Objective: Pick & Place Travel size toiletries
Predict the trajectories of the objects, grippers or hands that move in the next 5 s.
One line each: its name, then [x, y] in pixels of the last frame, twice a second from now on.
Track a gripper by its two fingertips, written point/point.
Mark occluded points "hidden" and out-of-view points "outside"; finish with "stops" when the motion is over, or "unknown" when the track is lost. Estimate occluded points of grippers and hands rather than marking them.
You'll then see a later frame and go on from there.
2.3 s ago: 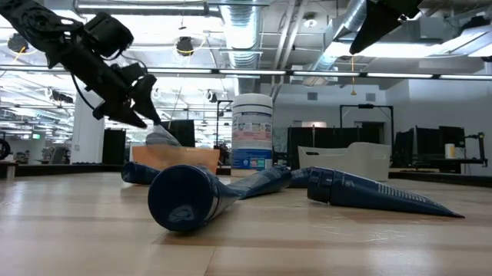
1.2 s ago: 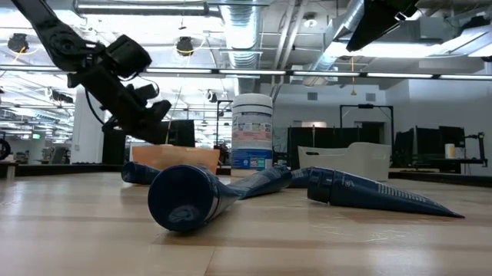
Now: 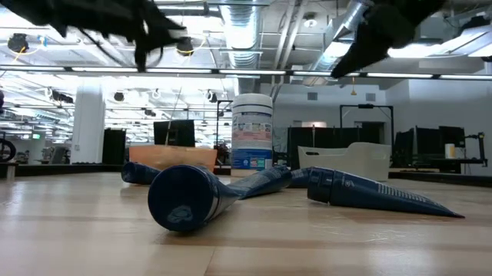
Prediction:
dark blue toiletry tube: [298, 179] [298, 179] [298, 179] [298, 179] [298, 179] [298, 179] [298, 179] [298, 151] [321, 122] [342, 135] hidden
robot's left gripper: [185, 41]/[186, 32] outside [145, 25]/[145, 25] [127, 43]/[127, 43] [124, 47]/[124, 47] [123, 38]/[123, 38] [106, 44]/[106, 44] stops
robot's right gripper: [332, 76]/[334, 73] [319, 95]/[313, 99] [302, 150]/[299, 144] [298, 179]/[294, 173] [297, 189]/[294, 183] [297, 188]/[296, 185] [298, 189]/[296, 186] [297, 169]/[295, 167] [319, 111]/[323, 108] [343, 141]/[349, 139] [337, 145]/[351, 141]

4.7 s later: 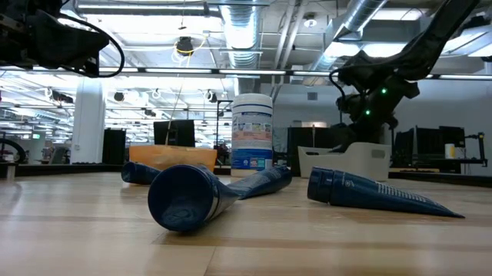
dark blue toiletry tube: hidden hidden hidden hidden [203, 175] [206, 173] [211, 160] [270, 131] [321, 128] [337, 146] hidden
robot's right gripper: [345, 149]/[353, 147] [322, 126]/[339, 127] [262, 105]/[279, 110] [209, 135]/[230, 137] [195, 164]/[217, 163] [204, 175]/[220, 174] [209, 172]/[215, 171] [266, 126]/[270, 125] [340, 128]/[344, 127] [337, 147]/[343, 145] [318, 125]/[331, 127]

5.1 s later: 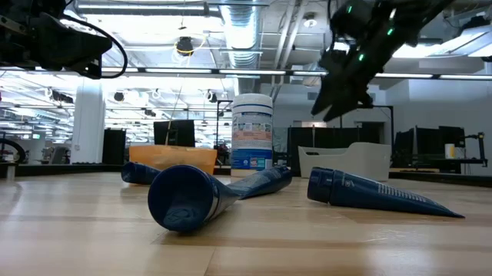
dark blue toiletry tube: [377, 194] [377, 194] [373, 194] [369, 193] [371, 192] [321, 105] [346, 117] hidden hidden hidden hidden
robot's right gripper: [313, 115]/[324, 120] [339, 100]/[338, 117] [345, 163]/[333, 167] [329, 223]/[322, 206] [328, 207]/[321, 199] [296, 114]/[296, 111] [330, 117]/[335, 114] [331, 152]/[337, 149] [307, 132]/[316, 129] [288, 127]/[274, 123] [275, 175]/[253, 164]

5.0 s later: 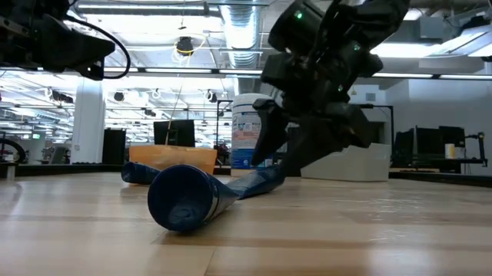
dark blue toiletry tube: [252, 183] [250, 166] [248, 148] [272, 126] [324, 133] [334, 140] hidden hidden hidden hidden hidden
robot's right gripper: [275, 175]/[253, 164] [271, 190]/[252, 181] [265, 181]/[256, 177] [288, 125]/[285, 125] [331, 118]/[333, 118] [334, 143]/[337, 142] [333, 137]/[339, 135] [304, 78]/[295, 86] [288, 26]/[251, 39] [268, 48]/[193, 56] [234, 5]/[155, 13]

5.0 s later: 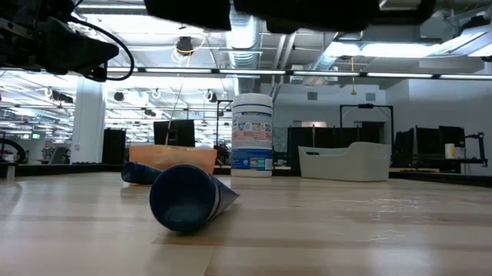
dark blue toiletry tube: [192, 198] [192, 198] [192, 198] [189, 195] [184, 191] [179, 186] [184, 180] [220, 130] [280, 108] [326, 111] [347, 129]
robot's left gripper: [117, 52]/[117, 52] [118, 51]/[118, 51] [118, 49]/[118, 49] [118, 50]/[118, 50] [118, 50]/[118, 50] [118, 49]/[118, 49] [118, 47]/[118, 47] [119, 46]/[119, 46] stops
robot's right gripper: [234, 5]/[155, 13] [199, 113]/[147, 103] [223, 135]/[157, 127] [226, 183]/[160, 166] [234, 199]/[186, 189] [221, 203]/[197, 197] [212, 198]/[201, 196] [232, 140]/[227, 140] [288, 112]/[287, 113] [332, 109]/[334, 109] [349, 129]/[353, 129]

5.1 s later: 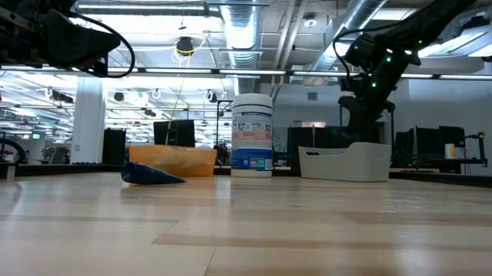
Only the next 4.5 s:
dark blue toiletry tube: [350, 133] [349, 152] hidden hidden hidden hidden hidden hidden hidden hidden
dark blue toiletry tube: [150, 175] [150, 175] [150, 175] [150, 175] [150, 175] [150, 175] [163, 175] [185, 176] [198, 155] [248, 121]
robot's right gripper: [349, 131]/[353, 131] [352, 140]/[359, 139] [308, 105]/[315, 105] [246, 82]/[249, 85] [161, 108]/[161, 108] [128, 147]/[126, 145] [141, 177]/[141, 173] [158, 183]/[157, 181] [168, 149]/[167, 149] [231, 116]/[229, 119]

